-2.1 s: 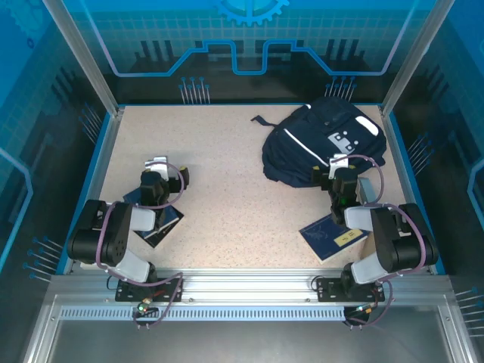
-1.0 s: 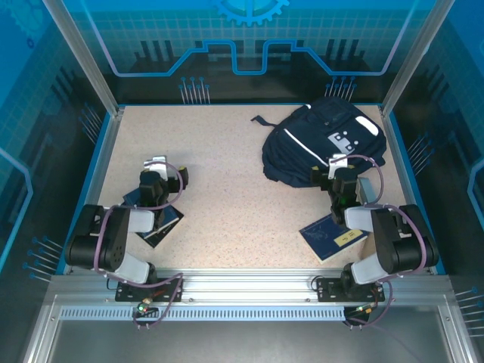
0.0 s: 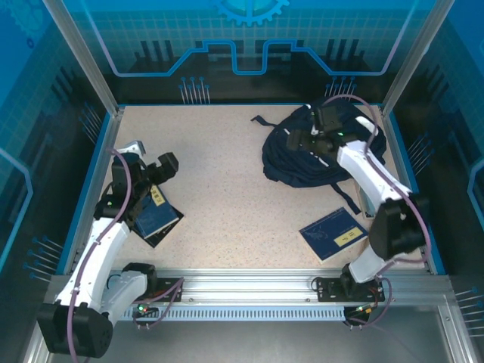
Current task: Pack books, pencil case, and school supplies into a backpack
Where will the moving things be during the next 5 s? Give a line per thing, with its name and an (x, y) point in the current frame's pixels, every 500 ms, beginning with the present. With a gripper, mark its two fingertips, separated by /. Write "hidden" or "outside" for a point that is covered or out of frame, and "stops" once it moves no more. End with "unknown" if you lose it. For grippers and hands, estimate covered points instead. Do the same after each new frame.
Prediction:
navy backpack: (323, 143) (323, 143) (302, 145) (265, 157) (259, 160) (249, 159) (235, 158) stops
left gripper: (173, 162)/(174, 166) (180, 168)/(180, 171) (182, 169)/(183, 172) (197, 171)/(197, 176) (230, 174)/(228, 183) (245, 176)/(240, 187) (240, 177)/(235, 189) (252, 187)/(246, 195) (260, 183)/(252, 191) (257, 182)/(250, 188) (256, 182)/(252, 185)
right gripper: (288, 138)/(290, 145) (275, 126)/(283, 138) (245, 138)/(257, 149) (233, 147)/(245, 153) (271, 154)/(283, 164) (280, 163)/(296, 174) (267, 158)/(282, 167) (280, 160)/(295, 169) (296, 171)/(313, 181) (296, 175)/(316, 188) (296, 175)/(316, 188)

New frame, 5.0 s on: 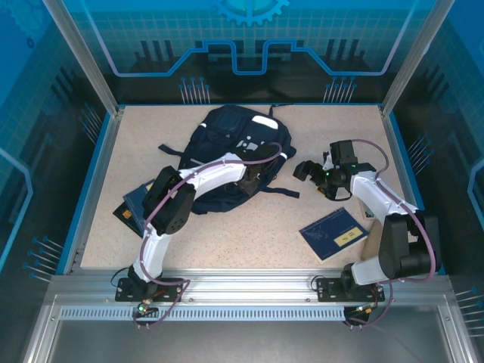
navy backpack: (234, 157) (239, 159) (240, 158) (242, 159) (246, 158) (251, 158) (255, 157) (265, 157) (265, 157) (267, 155) (269, 154)
left gripper: (256, 182)/(253, 185) (250, 175)/(247, 178) (244, 165)/(241, 168) (240, 162)/(237, 165) (246, 155)/(244, 159) (256, 148)/(253, 152) (265, 141)/(263, 145) (254, 160)/(251, 166) (266, 173)/(261, 178) (269, 170)/(265, 175) (271, 163)/(268, 166)
right gripper: (296, 175)/(316, 188) (286, 175)/(304, 186) (284, 168)/(288, 175) (279, 167)/(281, 173) (277, 174)/(279, 179) (274, 182)/(276, 187) (272, 190)/(274, 194) (292, 185)/(293, 188) (293, 185)/(293, 188) (293, 184)/(294, 188) (276, 194)/(277, 197)

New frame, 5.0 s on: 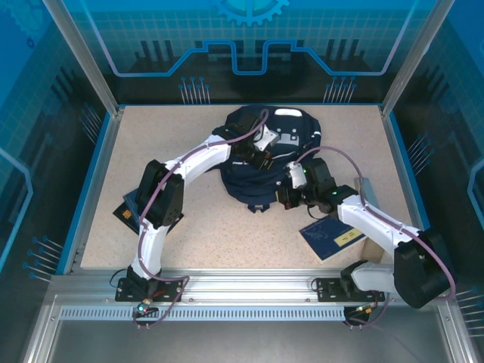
navy backpack: (269, 154) (268, 155) (261, 161) (256, 162) (250, 164) (247, 165) (247, 166) (247, 166) (248, 165) (251, 164) (254, 163)
left gripper: (271, 163)/(268, 166) (268, 164)/(266, 167) (262, 163)/(260, 166) (259, 163)/(257, 166) (254, 170)/(253, 176) (246, 196)/(245, 201) (248, 199)/(248, 202) stops
right gripper: (276, 194)/(277, 197) (260, 203)/(262, 209) (286, 181)/(299, 196) (278, 178)/(288, 192) (274, 175)/(278, 181) (266, 174)/(268, 178) (263, 176)/(265, 179) (262, 176)/(264, 180) (267, 177)/(273, 183) (276, 178)/(287, 188) (286, 179)/(302, 193)

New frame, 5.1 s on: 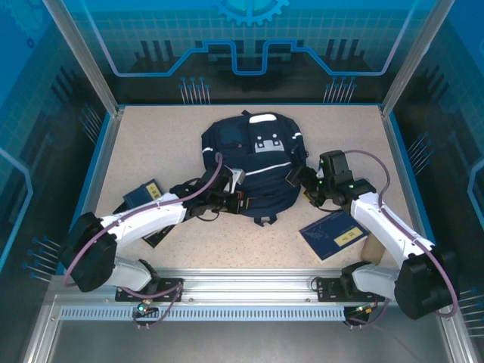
navy backpack: (254, 163) (256, 162) (256, 162) (257, 162) (259, 161) (260, 158) (258, 156) (255, 154) stops
left gripper: (248, 202)/(247, 205) (254, 205)/(253, 208) (258, 206)/(257, 209) (251, 203)/(249, 206) (233, 193)/(232, 196) (221, 178)/(220, 181) (207, 164)/(206, 168) (192, 149)/(192, 154) (184, 143)/(184, 148) (185, 147)/(186, 152) (187, 148)/(188, 152)
right gripper: (287, 179)/(305, 194) (273, 188)/(287, 205) (267, 195)/(276, 209) (273, 197)/(277, 204) (277, 194)/(280, 200) (273, 189)/(278, 195) (259, 186)/(267, 194) (245, 183)/(255, 193) (253, 183)/(267, 194) (291, 189)/(308, 201) (310, 208)/(325, 218)

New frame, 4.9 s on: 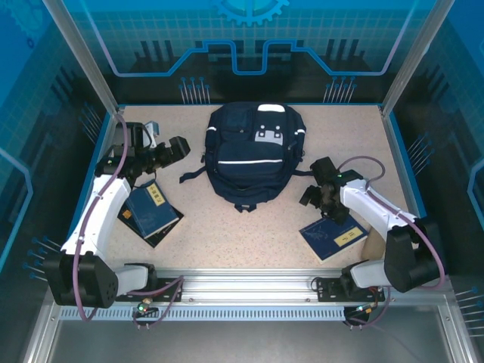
navy book with yellow label: (334, 234) (332, 234) (311, 225) (299, 221) (299, 221) (299, 221) (300, 221) (300, 221) (301, 220) (302, 218) (298, 203)
left gripper: (187, 147)/(188, 152) (188, 148)/(188, 153) (188, 148)/(189, 153) (189, 148)/(190, 153) (216, 157)/(216, 165) (265, 196)/(256, 209) (274, 202)/(267, 214) (283, 208)/(279, 219) (290, 212)/(288, 221) (294, 208)/(292, 216) (290, 194)/(289, 200)
right gripper: (309, 206)/(324, 216) (313, 215)/(327, 225) (284, 208)/(297, 217) (277, 203)/(291, 209) (310, 215)/(327, 223) (312, 220)/(329, 230) (312, 220)/(327, 230) (311, 221)/(325, 230) (310, 221)/(323, 230) (310, 220)/(324, 232) (308, 214)/(324, 227)

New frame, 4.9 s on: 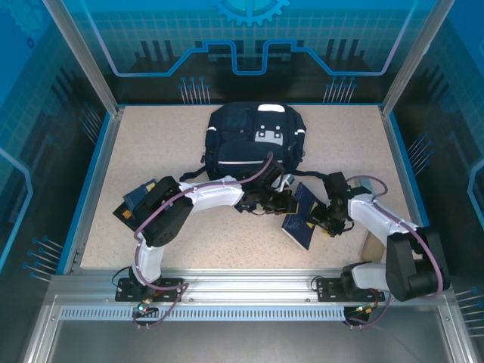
navy book with yellow label: (304, 216) (273, 155) (246, 134) (240, 137) (250, 142) (259, 146) (279, 163) (298, 170) (324, 166) (327, 169) (327, 173)
left gripper: (297, 205)/(296, 211) (263, 151)/(262, 155) (237, 137)/(237, 140) (233, 138)/(232, 141) (232, 138)/(229, 146) (232, 138)/(226, 151) (238, 148)/(227, 162) (249, 161)/(235, 174) (268, 183)/(259, 188) (270, 184)/(264, 188) (270, 194)/(265, 196)
right gripper: (309, 220)/(324, 233) (301, 188)/(321, 206) (258, 158)/(267, 177) (245, 146)/(248, 164) (253, 151)/(256, 162) (261, 156)/(263, 160) (281, 169)/(283, 172) (297, 175)/(300, 178) (321, 174)/(323, 177) (324, 178)/(326, 181) (324, 180)/(326, 183)

